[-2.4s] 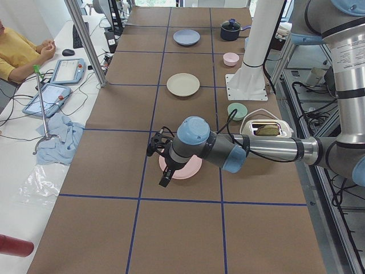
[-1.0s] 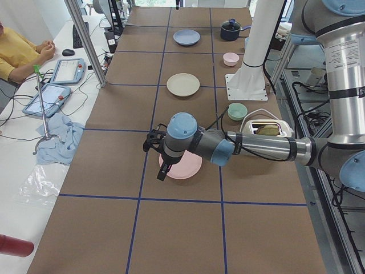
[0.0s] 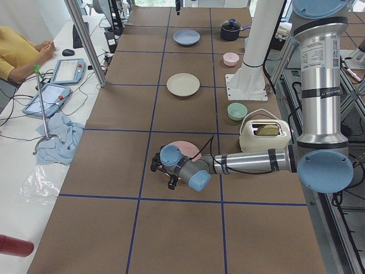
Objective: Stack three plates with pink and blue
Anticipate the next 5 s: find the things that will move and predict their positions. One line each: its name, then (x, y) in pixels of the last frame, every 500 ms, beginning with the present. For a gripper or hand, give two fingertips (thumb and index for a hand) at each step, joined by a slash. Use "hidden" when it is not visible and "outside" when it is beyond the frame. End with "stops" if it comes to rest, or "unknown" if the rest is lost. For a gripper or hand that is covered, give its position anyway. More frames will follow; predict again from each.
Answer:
pink plate: (181, 158) (181, 158) (181, 152) (178, 133) (175, 114) (176, 96) (181, 80) (184, 77) (184, 79) (184, 81) (183, 83)
robot's left gripper: (175, 184)/(180, 168) (176, 185)/(181, 170) (177, 182)/(180, 173) (177, 173)/(177, 172) (174, 135)/(174, 134) (176, 100)/(176, 99) (182, 87)/(182, 86) (186, 90)/(186, 89) (187, 92)/(187, 90) (188, 95)/(186, 84) (183, 94)/(182, 82)

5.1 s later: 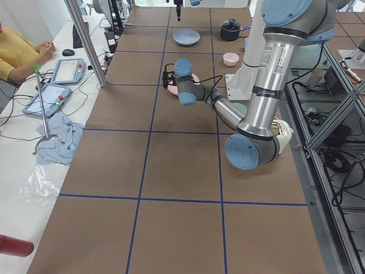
blue plate: (186, 37) (186, 37) (186, 37) (186, 37) (184, 37) (181, 38) (178, 44) (176, 57) (184, 73) (187, 78) (185, 79)
robot's left gripper: (181, 96)/(181, 83) (179, 98)/(179, 86) (179, 99)/(179, 86) (179, 100)/(179, 87) (179, 100)/(179, 87) (179, 100)/(180, 87) (181, 102)/(182, 89) (180, 105)/(181, 92) stops
robot's right gripper: (179, 22)/(179, 18) (181, 29)/(182, 26) (183, 31)/(184, 28) (184, 32)/(185, 30) (185, 32)/(185, 32) (186, 32)/(186, 32) (179, 36)/(179, 36) (182, 56)/(183, 56) (191, 68)/(191, 68) (191, 71)/(192, 71) (190, 71)/(190, 71)

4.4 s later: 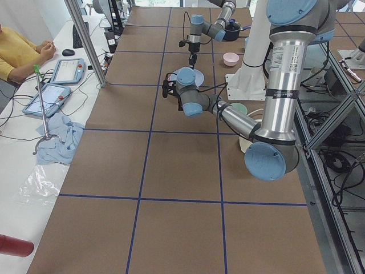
robot's left gripper: (180, 107)/(181, 93) (180, 108)/(181, 94) (180, 108)/(181, 94) (180, 108)/(181, 94) (176, 114)/(180, 100) (165, 141)/(172, 127) (151, 166)/(161, 151) (149, 167)/(158, 152) (147, 167)/(156, 151) stops
robot's right gripper: (192, 71)/(192, 70) (190, 71)/(190, 71) (189, 71)/(190, 70) (184, 67)/(188, 64) (179, 53)/(183, 50) (176, 32)/(178, 28) (178, 21)/(178, 17) (177, 20)/(177, 16) (178, 19)/(177, 15) (181, 18)/(181, 14) (182, 18)/(182, 14)

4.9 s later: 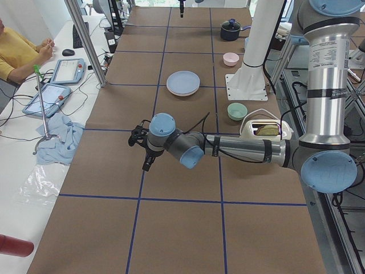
person's right hand, nearer the camera: (48, 44)/(52, 42) (48, 44)/(52, 42) (48, 44)/(52, 42) (48, 44)/(52, 43) (48, 44)/(52, 43) (48, 44)/(52, 43) (47, 44)/(51, 43) (46, 44)/(51, 44) (35, 36)/(38, 37) (23, 28)/(25, 28) (12, 21)/(14, 19)

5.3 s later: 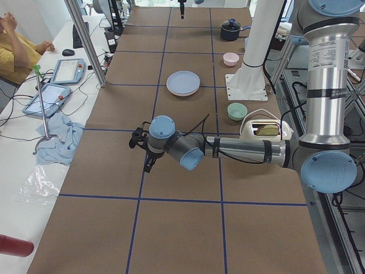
person's right hand, nearer the camera: (6, 17)/(7, 14) (12, 20)/(15, 18) (18, 23)/(22, 23) (26, 28)/(31, 28) (37, 36)/(41, 36) (48, 44)/(52, 43) stops

